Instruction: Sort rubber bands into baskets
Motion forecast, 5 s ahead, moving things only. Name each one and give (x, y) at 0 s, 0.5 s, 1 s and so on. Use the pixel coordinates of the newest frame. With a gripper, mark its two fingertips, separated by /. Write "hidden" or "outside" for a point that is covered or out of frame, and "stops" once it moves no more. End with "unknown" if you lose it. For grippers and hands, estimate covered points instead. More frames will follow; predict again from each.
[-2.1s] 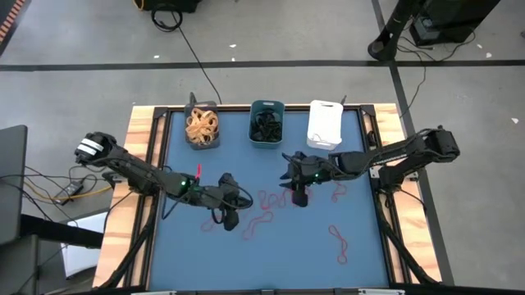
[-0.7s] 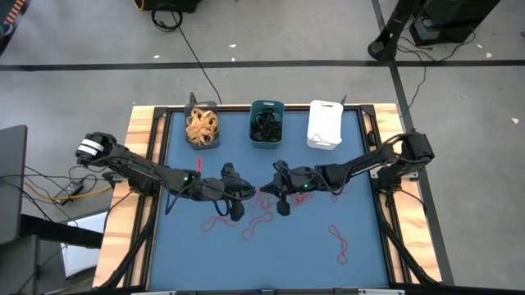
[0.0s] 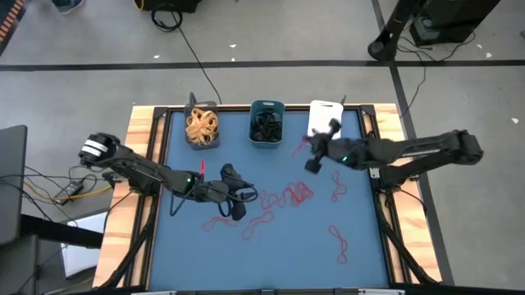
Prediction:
red rubber band: (299, 147) hidden hidden hidden (318, 131) stops
red rubber band: (219, 223) (219, 223) (219, 223) hidden hidden hidden (219, 223) (219, 223) (224, 223) (248, 220) (262, 214)
robot's left gripper: (253, 186)/(256, 193) (257, 191)/(260, 198) (252, 195)/(254, 201) (246, 198)/(248, 205) (225, 209)/(227, 216) (215, 220)/(216, 227) (212, 220)/(213, 228) (217, 217)/(218, 221) (228, 220)/(228, 220) (250, 219)/(250, 219) (260, 214)/(260, 214)
robot's right gripper: (303, 137)/(303, 137) (326, 109)/(326, 109) (325, 112)/(328, 110) (315, 122)/(325, 115) (297, 144)/(304, 134) (293, 168)/(298, 157) (287, 180)/(291, 169) (287, 180)/(290, 169) (285, 179)/(288, 169) (270, 209)/(270, 198) (264, 216)/(262, 206)

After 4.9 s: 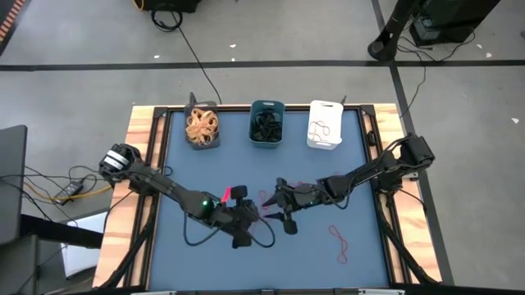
red rubber band: (261, 214) (265, 214) (270, 209) (294, 162) hidden hidden (317, 129) stops
robot's left gripper: (258, 214)/(258, 214) (266, 212)/(266, 212) (266, 217)/(266, 220) (263, 212)/(264, 220) (264, 218)/(264, 225) (263, 207)/(265, 213) (263, 206)/(265, 212) (265, 201)/(267, 207) (261, 204)/(262, 210) (262, 204)/(262, 204) (268, 201)/(268, 201)
robot's right gripper: (264, 217)/(263, 206) (264, 215)/(263, 208) (268, 204)/(268, 203) (296, 153)/(296, 153) (321, 114)/(321, 114) (326, 113)/(328, 111) (323, 117)/(333, 109) (325, 116)/(337, 106) (325, 117)/(336, 107) (316, 128)/(326, 118) (298, 174)/(300, 162)

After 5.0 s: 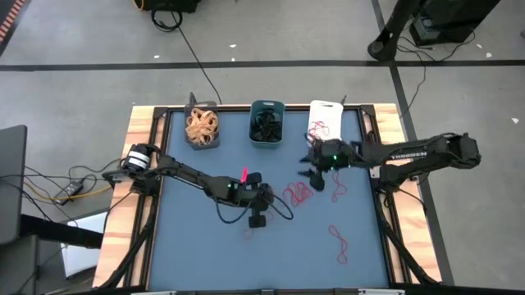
red rubber band: hidden hidden (292, 195) (298, 192) (304, 163) (313, 139) (321, 129) stops
robot's left gripper: (268, 201)/(268, 201) (286, 204)/(286, 204) (293, 202)/(293, 202) (295, 195)/(295, 196) (280, 192)/(282, 199) (274, 200)/(276, 208) (268, 199)/(270, 206) (267, 200)/(269, 207) (265, 207)/(266, 215) (262, 213)/(263, 220) (264, 216)/(264, 216)
robot's right gripper: (298, 174)/(300, 162) (299, 197)/(297, 185) (299, 205)/(295, 192) (296, 196)/(296, 195) (297, 159)/(297, 159) (316, 122)/(316, 121) (325, 117)/(325, 116) (323, 123)/(329, 119) (310, 138)/(318, 129) (304, 151)/(310, 143) (302, 158)/(306, 151)

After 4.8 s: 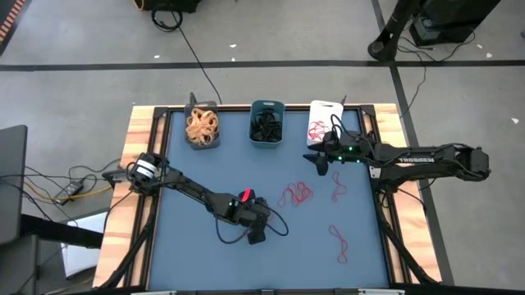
red rubber band: hidden hidden (283, 207) (292, 199) (297, 179) (302, 159) (312, 138) (322, 129) stops
robot's left gripper: (263, 216)/(263, 216) (272, 212)/(272, 212) (279, 206)/(279, 206) (284, 201)/(284, 201) (285, 197)/(286, 198) (284, 196)/(285, 199) (285, 196)/(286, 199) (285, 196)/(286, 199) (287, 195)/(288, 199) (290, 187)/(291, 190) (290, 183)/(291, 186)
robot's right gripper: (303, 156)/(307, 148) (301, 182)/(301, 172) (296, 207)/(294, 196) (288, 208)/(286, 199) (285, 198)/(285, 198) (292, 171)/(292, 171) (315, 123)/(315, 123) (328, 117)/(329, 116) (318, 124)/(326, 118) (313, 138)/(318, 131) (314, 144)/(318, 139)

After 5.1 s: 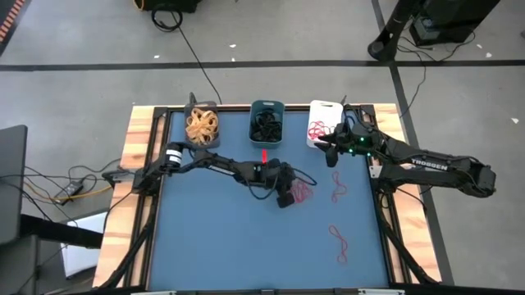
red rubber band: (289, 197) (291, 196) (293, 196) (294, 196) (295, 195) (299, 195) (302, 194) (304, 192) (305, 190) (304, 172) (312, 144)
red rubber band: (297, 194) (297, 194) (297, 194) (297, 194) (297, 194) (301, 200) (305, 206) stops
robot's left gripper: (290, 185)/(291, 187) (294, 187)/(294, 187) (297, 186)/(298, 187) (289, 188)/(290, 197) (285, 185)/(287, 193) (288, 191)/(288, 191) (301, 189)/(301, 189) (301, 183)/(301, 183) (301, 183)/(301, 183) stops
robot's right gripper: (314, 144)/(318, 139) (314, 147)/(317, 142) (314, 163)/(315, 158) (312, 164)/(314, 157) (312, 164)/(314, 158) (312, 164)/(314, 158) (310, 178)/(310, 170) (305, 191)/(303, 180) (302, 185)/(302, 183) (302, 166)/(302, 165) (314, 134)/(314, 134)

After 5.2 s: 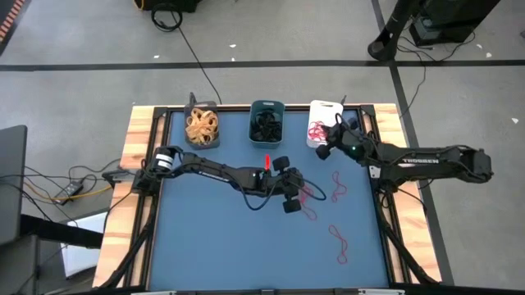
robot's right gripper: (322, 127)/(322, 127) (333, 121)/(335, 120) (333, 124)/(342, 117) (332, 124)/(342, 117) (326, 131)/(331, 126) (319, 140)/(323, 135) (319, 140)/(323, 135) (317, 145)/(319, 140) (307, 171)/(307, 165) (307, 185)/(306, 175) (304, 187)/(303, 185)

